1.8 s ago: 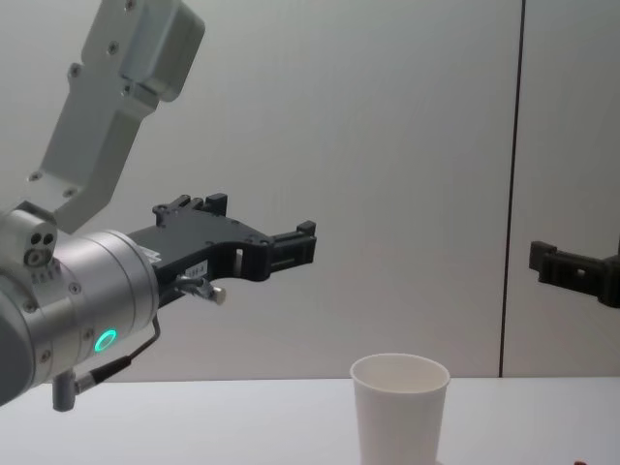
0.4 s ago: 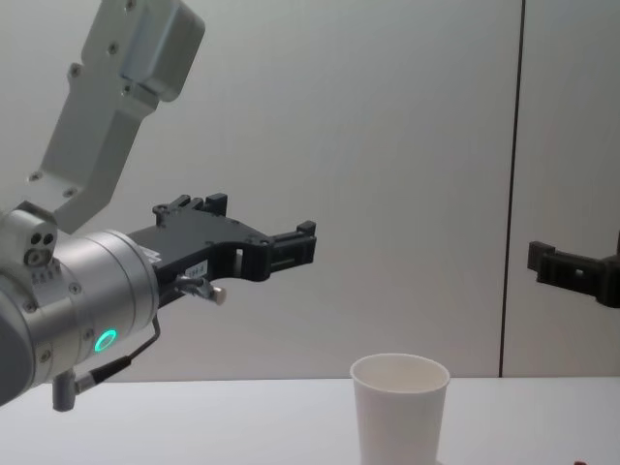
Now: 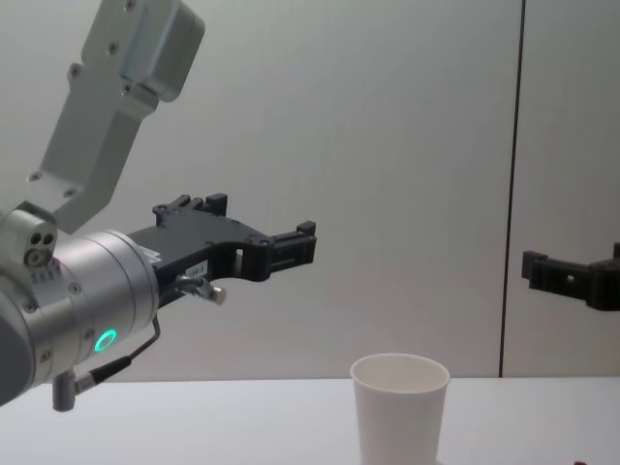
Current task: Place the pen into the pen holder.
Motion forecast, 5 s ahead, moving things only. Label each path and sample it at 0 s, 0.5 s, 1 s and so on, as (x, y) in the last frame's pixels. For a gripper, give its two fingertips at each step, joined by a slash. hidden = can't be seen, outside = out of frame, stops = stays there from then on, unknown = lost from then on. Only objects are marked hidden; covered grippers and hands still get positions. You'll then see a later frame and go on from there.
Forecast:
right gripper: (528, 263)/(618, 253) (539, 284)/(618, 275) (550, 296)/(618, 288) (547, 311)/(618, 305) (543, 338)/(618, 333) (543, 367)/(618, 362) (543, 393)/(618, 388) (539, 415)/(618, 411) (531, 432)/(615, 427) (523, 447)/(610, 442) (521, 452)/(607, 448)

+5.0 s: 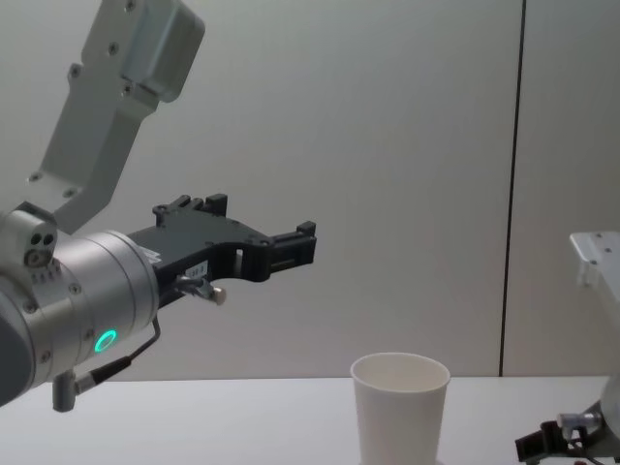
black marker with red ends: (614, 463) (614, 463) (614, 463) (614, 463) (614, 463) hidden (601, 463) (583, 452) (563, 389) (542, 325) (519, 268)
right gripper: (521, 452)/(607, 448) (524, 452)/(607, 448) (527, 459)/(607, 454) (540, 462)/(603, 460) (554, 463)/(598, 463) (566, 463)/(587, 463) (558, 455)/(579, 454) (547, 402)/(568, 399) (528, 338)/(550, 334) (510, 273)/(532, 270) (489, 216)/(511, 212)

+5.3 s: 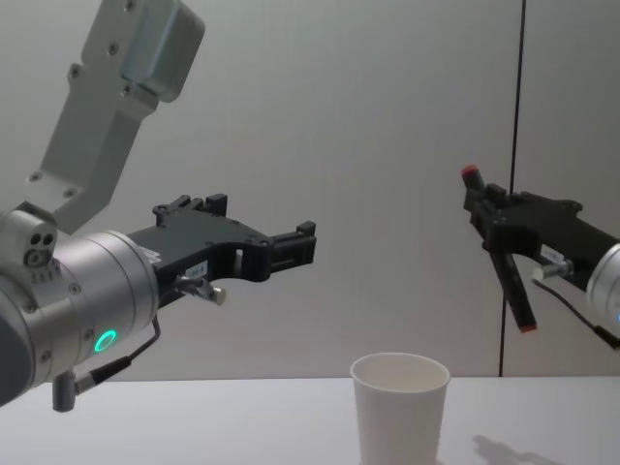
black marker with red ends: (499, 249) (462, 242) (432, 249) (416, 264) (403, 278) (398, 289) (399, 299) (398, 308) (398, 315) (385, 374) (386, 391)
right gripper: (471, 198)/(493, 193) (436, 191)/(459, 185) (408, 199)/(430, 193) (393, 214)/(416, 208) (381, 229)/(403, 223) (377, 240)/(398, 234) (377, 249)/(399, 243) (376, 258)/(398, 252) (375, 265)/(397, 258) (372, 270)/(403, 262) (372, 272)/(419, 261)

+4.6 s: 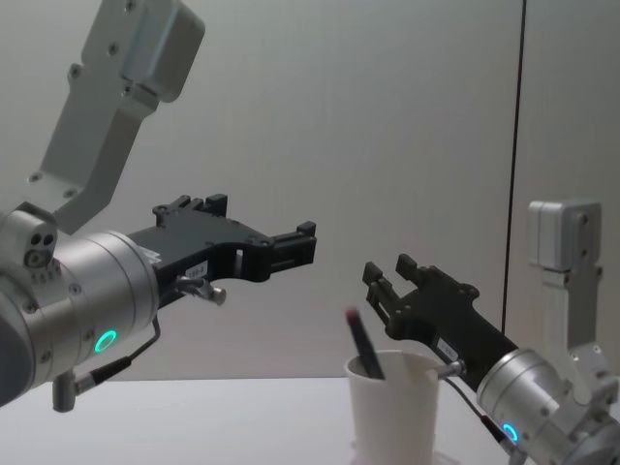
black marker with red ends: (382, 388) (387, 392) (392, 395) stops
left gripper: (219, 201)/(308, 230) (219, 201)/(308, 230) (219, 201)/(308, 230) (219, 201)/(308, 230) (219, 201)/(308, 230) (219, 201)/(308, 230) (219, 201)/(308, 230) (219, 201)/(308, 230) (219, 201)/(308, 230) (216, 205)/(306, 233) (203, 222)/(294, 247)
right gripper: (371, 271)/(405, 263) (372, 273)/(422, 261) (373, 274)/(440, 260) (399, 259)/(466, 252) (435, 250)/(503, 246) (474, 259)/(545, 255) (516, 282)/(589, 276) (549, 303)/(616, 295) (569, 321)/(618, 313) (585, 335)/(618, 328) (587, 336)/(618, 329)

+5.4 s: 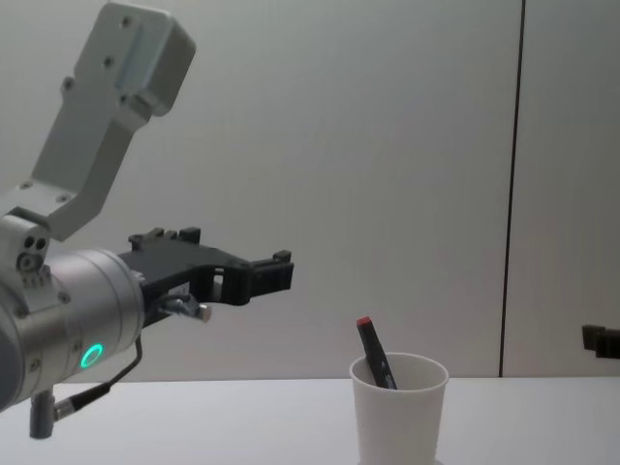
left gripper: (193, 235)/(285, 259) (171, 307)/(264, 328) (148, 379)/(243, 397) (131, 434)/(225, 445) (123, 462)/(217, 463) (126, 463)/(220, 463) (130, 463)/(224, 463) (132, 463)/(226, 463) (135, 463)/(228, 463) (139, 463)/(227, 463) (154, 463)/(210, 463)

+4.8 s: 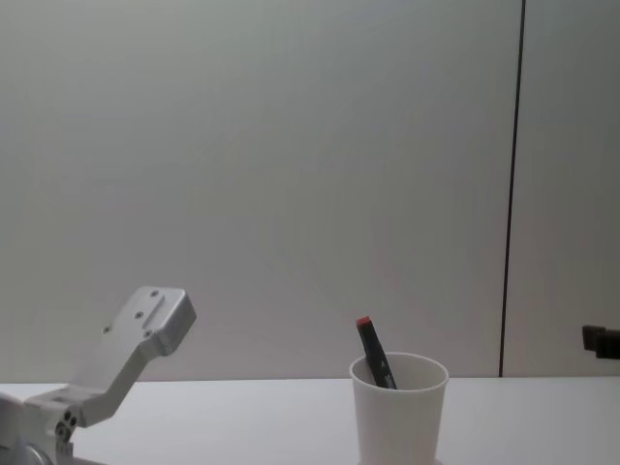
clear pen with black clip: hidden hidden hidden (179, 449) (197, 416) (226, 361) (256, 307) (317, 295) (368, 295) (414, 299) (449, 301)
left gripper: (143, 463)/(223, 463) (170, 463)/(190, 463) (167, 463)/(188, 463) (165, 463)/(186, 463) (179, 433)/(200, 434) (204, 379)/(224, 383) (229, 325)/(248, 331) (287, 313)/(306, 322) (335, 314)/(355, 324) (380, 318)/(399, 329) (413, 322)/(433, 332)

